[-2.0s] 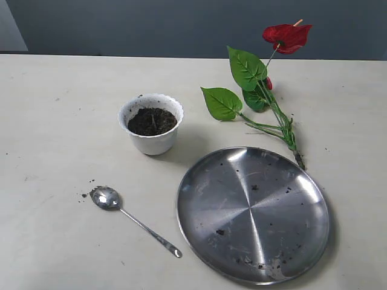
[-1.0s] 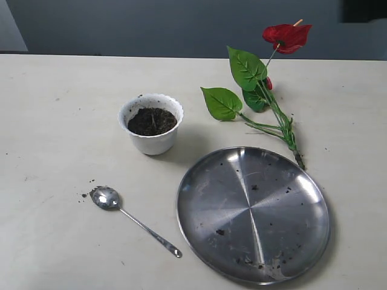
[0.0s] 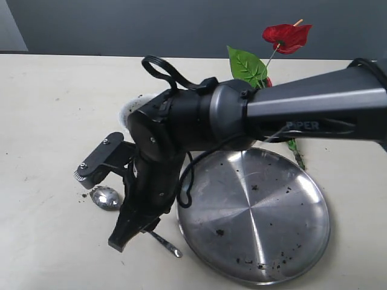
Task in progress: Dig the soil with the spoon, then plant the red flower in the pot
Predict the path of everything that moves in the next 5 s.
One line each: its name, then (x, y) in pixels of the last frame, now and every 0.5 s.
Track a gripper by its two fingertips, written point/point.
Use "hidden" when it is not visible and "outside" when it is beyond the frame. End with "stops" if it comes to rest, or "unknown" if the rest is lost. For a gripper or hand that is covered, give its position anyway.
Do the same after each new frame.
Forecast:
metal spoon: (135, 221) (135, 221) (135, 221) (131, 222) (137, 185) (163, 99) (176, 78) (177, 97) (177, 92) (176, 91) (189, 89)
robot's right gripper: (136, 231)/(150, 210) (137, 237)/(150, 216) (139, 241)/(152, 220) (146, 240)/(148, 237) (129, 191)/(130, 188) (199, 62)/(198, 58) (200, 44)/(198, 41) (193, 84)/(191, 82) (191, 75)/(189, 73) (197, 78)/(196, 76) (213, 102)/(214, 100)

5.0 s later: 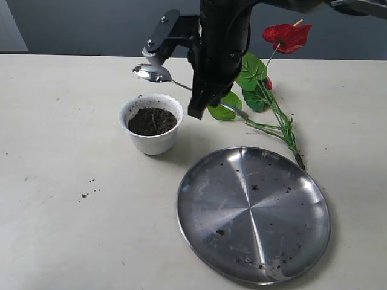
metal spoon: (189, 89) (205, 126) (248, 184) (253, 204) stops
red flower with green leaves: (259, 94) (259, 94) (259, 94) (259, 94) (259, 94) (259, 94) (259, 94) (258, 94) (244, 84) (185, 35) (144, 17)
robot's right gripper: (213, 102)/(214, 100) (225, 143)/(226, 140) (265, 210)/(267, 207) (270, 214)/(272, 210) (257, 182)/(267, 174) (304, 118)/(317, 115) (273, 87)/(297, 81) (256, 89)/(277, 83) (264, 75)/(265, 75) outside outside

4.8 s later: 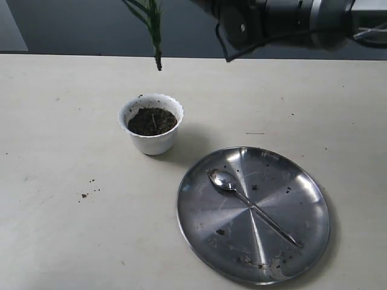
red flower with green leaves: (149, 6) (135, 33) (138, 56) (140, 64) (143, 70) (151, 66) (153, 64) (146, 57) (138, 61) stops
robot's right gripper: outside outside (133, 50)/(134, 49) (130, 64)/(131, 64) (138, 75)/(139, 75) (149, 94)/(150, 93) (151, 99)/(152, 99) (156, 123)/(162, 120) (168, 86)/(171, 85) (298, 93)/(298, 93) (319, 81)/(319, 81)

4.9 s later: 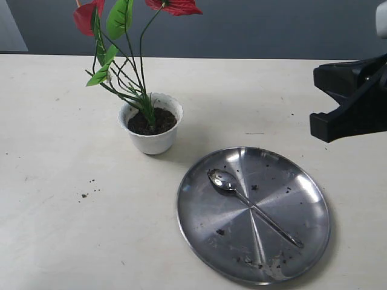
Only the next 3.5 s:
robot's right gripper: (321, 72)/(321, 72) (355, 130)/(355, 130) outside outside stops

